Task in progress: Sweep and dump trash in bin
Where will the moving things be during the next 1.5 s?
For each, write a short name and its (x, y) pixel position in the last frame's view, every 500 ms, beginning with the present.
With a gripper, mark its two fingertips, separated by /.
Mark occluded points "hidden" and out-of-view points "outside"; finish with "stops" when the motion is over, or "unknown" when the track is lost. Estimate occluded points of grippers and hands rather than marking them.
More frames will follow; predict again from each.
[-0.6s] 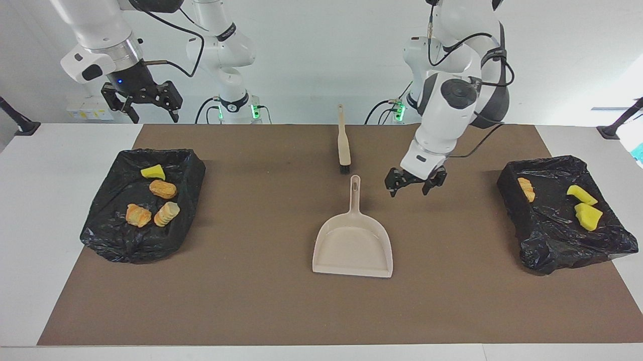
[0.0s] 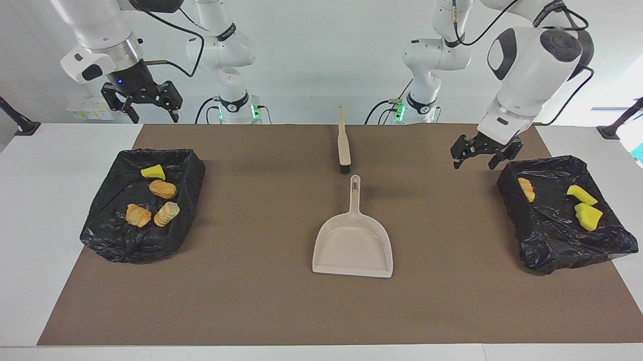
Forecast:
robot's left gripper: (457, 168)/(489, 168) (474, 125)/(508, 126) (481, 113)/(515, 114) (491, 119)/(526, 119)

